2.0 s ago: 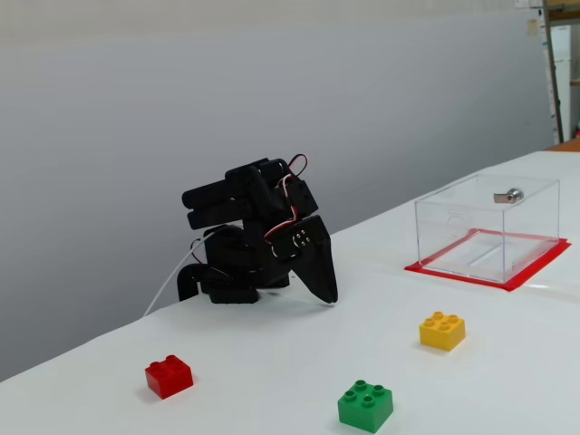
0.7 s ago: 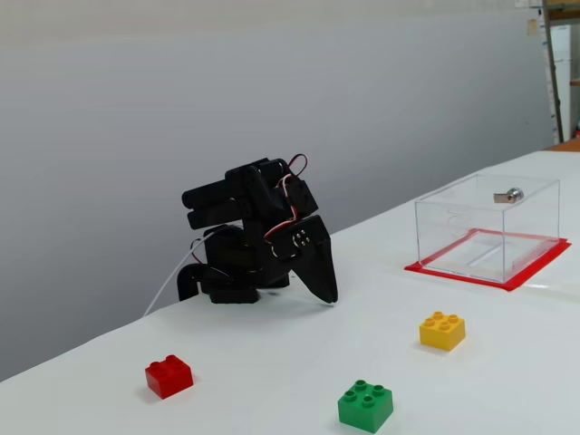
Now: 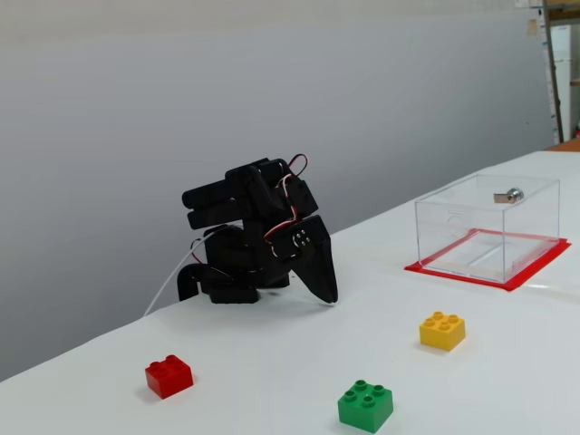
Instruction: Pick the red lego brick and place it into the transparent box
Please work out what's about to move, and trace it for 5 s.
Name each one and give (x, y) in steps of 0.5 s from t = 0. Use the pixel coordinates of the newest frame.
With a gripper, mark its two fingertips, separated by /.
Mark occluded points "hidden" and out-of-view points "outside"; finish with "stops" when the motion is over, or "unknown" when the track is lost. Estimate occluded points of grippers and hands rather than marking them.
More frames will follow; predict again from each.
gripper: (323, 306)/(323, 306) (324, 306)/(324, 306) (326, 305)/(326, 305) (329, 290)/(329, 290) (327, 253)/(327, 253) (269, 255)/(269, 255) (201, 269)/(201, 269) (171, 293)/(171, 293) (158, 342)/(158, 342) (153, 349)/(153, 349) (145, 365)/(144, 365)

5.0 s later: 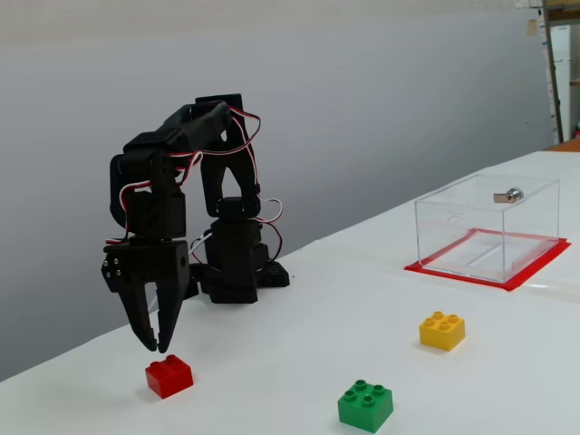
red lego brick: (169, 376) (169, 376) (169, 376) (169, 376) (169, 376) (174, 373) (177, 360) (200, 287) (269, 196) (351, 138) (401, 119)
gripper: (145, 365)/(144, 365) (152, 368)/(113, 369) (179, 373)/(133, 381) (180, 372)/(133, 388) (182, 379)/(136, 399) (179, 388)/(148, 401) (177, 387)/(151, 398) (193, 313)/(165, 318) (265, 225)/(237, 230) (365, 168)/(347, 173) (410, 136)/(411, 137)

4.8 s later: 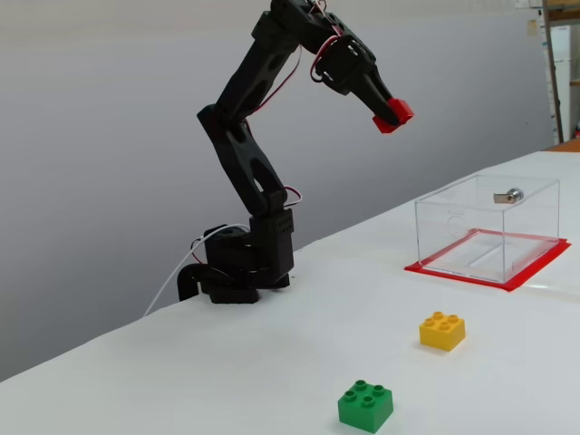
red lego brick: (392, 116) (415, 125) (440, 134) (472, 149) (481, 172) (489, 239) (500, 255) stops
gripper: (402, 143)/(395, 146) (402, 140)/(409, 140) (432, 162)/(441, 163) (457, 176)/(468, 178) (462, 183)/(473, 184) (464, 184)/(483, 187) (464, 184)/(483, 187) (453, 188)/(453, 188) (445, 118)/(445, 118) (390, 123)/(390, 123) (345, 151)/(345, 151)

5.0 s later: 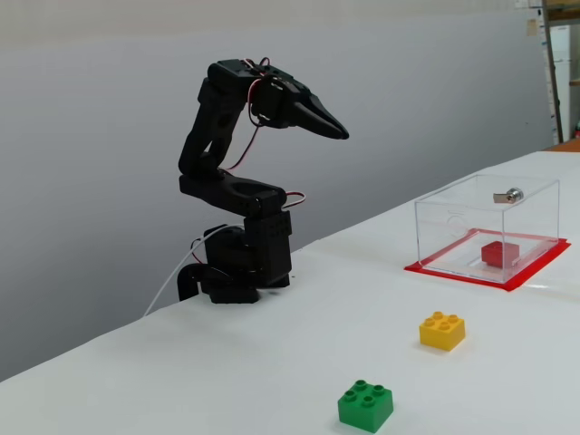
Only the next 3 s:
gripper: (345, 151)/(345, 151) (341, 212)/(341, 212) (362, 274)/(362, 274) (343, 304)/(342, 304) (331, 305)/(331, 305) stops

